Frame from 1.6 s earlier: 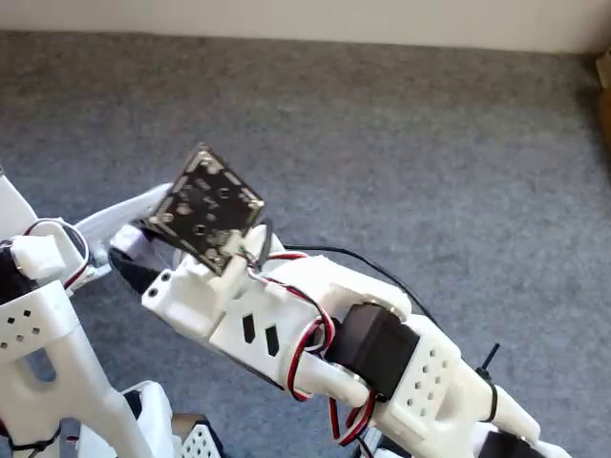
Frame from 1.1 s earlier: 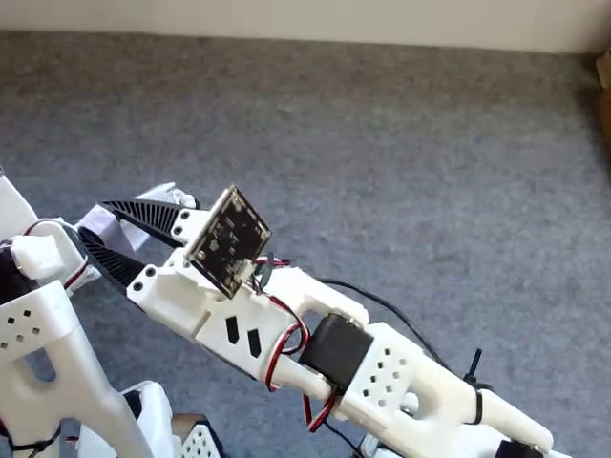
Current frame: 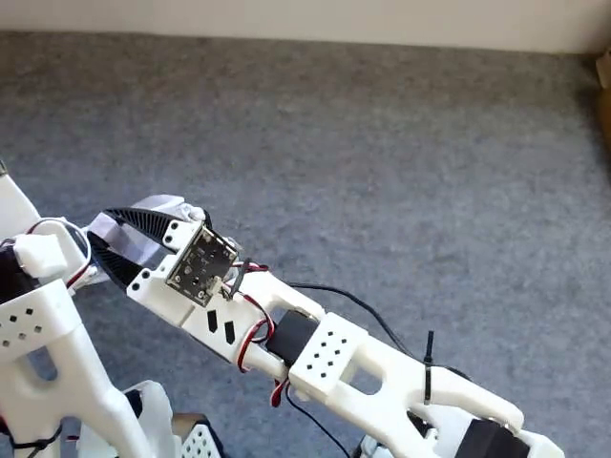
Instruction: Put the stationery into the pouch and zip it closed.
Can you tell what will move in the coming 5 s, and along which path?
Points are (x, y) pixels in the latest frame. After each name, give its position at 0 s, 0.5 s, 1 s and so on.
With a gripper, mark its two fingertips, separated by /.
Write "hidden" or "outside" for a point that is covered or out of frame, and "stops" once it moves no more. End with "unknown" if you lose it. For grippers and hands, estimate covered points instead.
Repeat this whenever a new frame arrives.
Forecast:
translucent zip pouch: (127, 239) (127, 238) (126, 237) (126, 235) (125, 234) (124, 234) (124, 235) (123, 236) (117, 239) (83, 245) (25, 254)
pale purple eraser: (119, 239) (113, 235) (106, 232) (102, 231) (114, 244) (115, 247) (115, 246) (115, 242) (111, 238) (80, 248) (23, 270)
white zipper pull cord: (200, 244) (199, 243) (198, 242) (196, 239) hidden hidden (194, 240) hidden hidden (151, 239) (116, 235)
left gripper: (78, 259)/(84, 267) (78, 259)/(83, 268) (77, 260)/(83, 269) (76, 260)/(82, 269) (76, 260)/(82, 269) (75, 262)/(80, 270) (75, 262)/(80, 270) (76, 261)/(82, 269) (68, 263)/(74, 272) (33, 277)/(39, 286) outside
right gripper: (88, 232)/(104, 211) (99, 239)/(112, 224) (110, 247)/(119, 237) (119, 245)/(125, 240) (121, 227)/(127, 222) (110, 250)/(116, 245) (110, 254)/(115, 248) (132, 227)/(137, 223) (150, 217)/(156, 213) (158, 216)/(164, 212) (177, 255)/(188, 246)

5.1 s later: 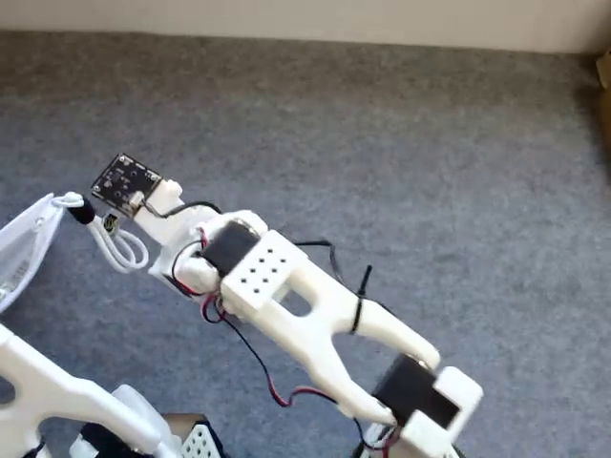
translucent zip pouch: (15, 256) (15, 256) (15, 256) (16, 255) (16, 255) (16, 255) (16, 255) (26, 246) (93, 221) (126, 214) (127, 215)
pale purple eraser: (13, 274) (13, 274) (13, 274) (15, 273) (15, 273) (15, 273) (15, 273) (24, 263) (88, 234) (129, 223) (130, 225)
green and white glue stick: (227, 299) (227, 299) hidden hidden (236, 293) (238, 298) (236, 293) (233, 270) (240, 261) hidden (143, 246)
white zipper pull cord: (108, 235) (108, 235) (108, 235) (109, 234) (109, 234) (109, 234) (109, 234) (114, 226) (182, 230) (215, 232) hidden
left gripper: outside outside outside outside outside outside outside outside (56, 245)/(62, 254) (73, 239)/(78, 247) (73, 239)/(79, 248)
right gripper: (181, 262)/(194, 253) (197, 282)/(221, 262) (210, 295)/(240, 267) (217, 297)/(246, 269) (222, 298)/(244, 277) (226, 303)/(244, 285) (223, 300)/(241, 283) (216, 275)/(234, 258) (218, 256)/(238, 239) (202, 234)/(224, 215) (157, 256)/(180, 234)

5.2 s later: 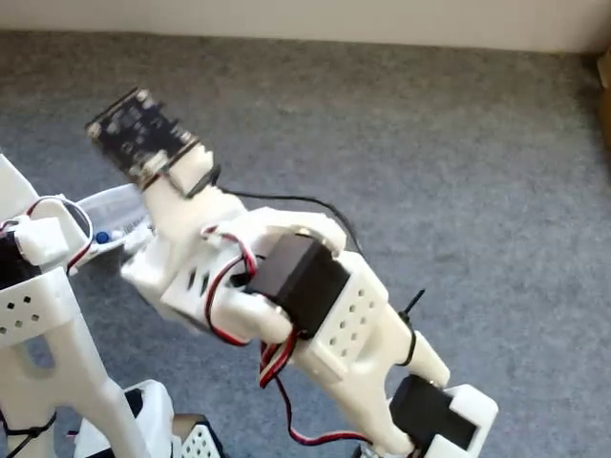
green and white glue stick: (143, 246) (153, 329) (138, 267) (120, 214) (115, 200) (124, 209) (132, 214) (141, 217) (140, 219) (138, 221) (134, 224)
right gripper: (139, 265)/(162, 241) (146, 349)/(159, 319) (106, 266)/(127, 238) (84, 209)/(109, 178) (79, 193)/(106, 164) (91, 215)/(107, 183) (96, 216)/(114, 175) (107, 209)/(130, 161) (125, 212)/(145, 176) (142, 216)/(160, 191) (152, 221)/(167, 204)

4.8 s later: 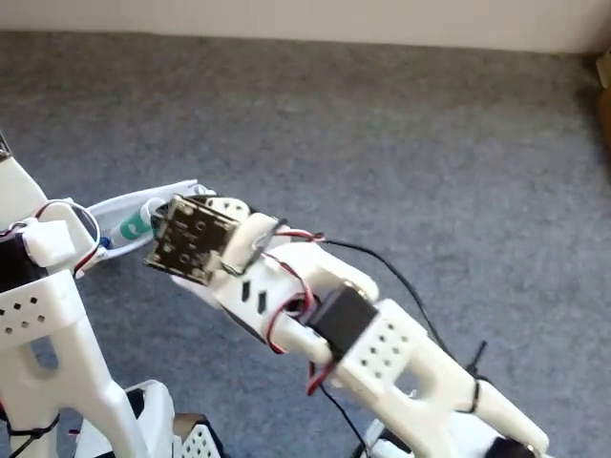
green and white glue stick: (137, 222) (130, 227) (122, 233) (115, 238) stops
left gripper: (82, 242)/(88, 251) (81, 244)/(87, 253) (81, 246)/(87, 254) (80, 247)/(86, 256) (80, 247)/(86, 256) (81, 249)/(87, 257) (82, 251)/(88, 260) stops
right gripper: (153, 219)/(169, 200) (151, 224)/(164, 209) (150, 229)/(159, 218) (148, 234)/(155, 227) (185, 250)/(195, 237) (219, 259)/(239, 233) (218, 246)/(245, 215) (206, 235)/(235, 207) (201, 226)/(230, 200) (195, 217)/(222, 185) (198, 222)/(214, 208)

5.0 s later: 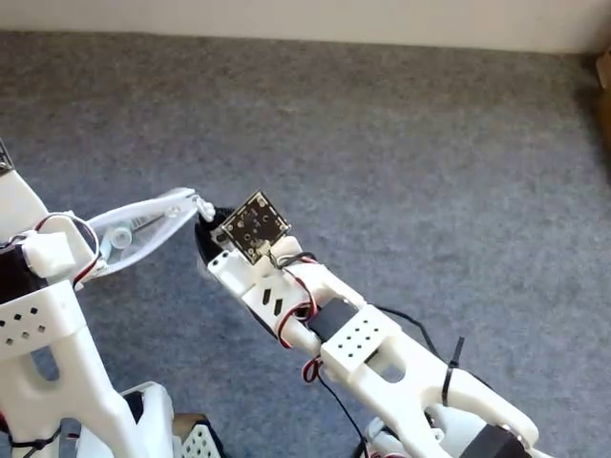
translucent zip pouch: (137, 231) (137, 229) (142, 233) (174, 233) (225, 230) (277, 229) (329, 227) (334, 213) (338, 199) (340, 193) (342, 192)
green and white glue stick: (116, 239) (117, 237) (121, 237) (152, 230) hidden hidden hidden hidden (299, 183) stops
white zipper pull cord: (211, 240) (212, 241) (237, 270) (262, 296) (270, 304) (276, 309) (281, 314) (303, 298) (326, 283) (336, 277) (338, 277)
left gripper: (84, 255)/(90, 263) (84, 254)/(90, 263) (87, 251)/(92, 260) (117, 239)/(120, 248) (172, 232)/(184, 241) (231, 231)/(259, 241) (290, 231)/(334, 241) (294, 234)/(325, 255) (298, 237)/(316, 268) (307, 232)/(324, 264) (317, 224)/(337, 255)
right gripper: (198, 222)/(214, 208) (200, 227)/(215, 209) (223, 258)/(235, 242) (248, 286)/(259, 272) (256, 294)/(268, 280) (258, 299)/(273, 284) (261, 303)/(278, 289) (287, 286)/(303, 274) (313, 268)/(329, 259) (325, 260)/(340, 253) (327, 260)/(341, 253)

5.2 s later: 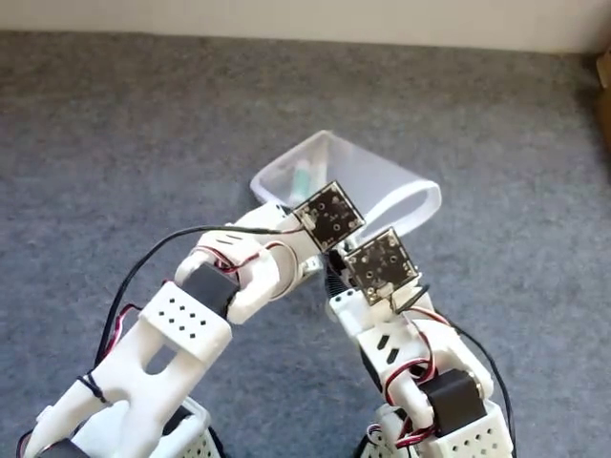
translucent zip pouch: (343, 191) (344, 183) (344, 182) (339, 187) (340, 189) (339, 189) (339, 189) (334, 194) (333, 198) (332, 201) (330, 203)
green and white glue stick: (302, 181) (303, 179) (300, 189) (294, 198) (294, 198) (295, 198) (295, 198) (293, 202) (292, 204) stops
white zipper pull cord: (338, 277) (340, 274) (378, 246) (390, 233) (385, 232) (384, 231) (382, 231) (373, 238) (375, 237) (390, 223) (403, 209)
left gripper: (321, 221)/(341, 252) (329, 214)/(347, 240) (316, 216)/(334, 240) (309, 221)/(323, 253) (312, 223)/(327, 255) (319, 221)/(339, 249) (327, 219)/(352, 243) (331, 219)/(351, 235) (333, 221)/(346, 235) (336, 229)/(346, 241) (338, 234)/(346, 246)
right gripper: (327, 260)/(342, 253) (327, 261)/(343, 253) (364, 228)/(387, 224) (383, 211)/(402, 202) (389, 210)/(408, 202) (386, 211)/(404, 203) (383, 212)/(401, 204) (372, 218)/(390, 212) (373, 216)/(391, 209) (392, 206)/(410, 199) (408, 198)/(425, 191)

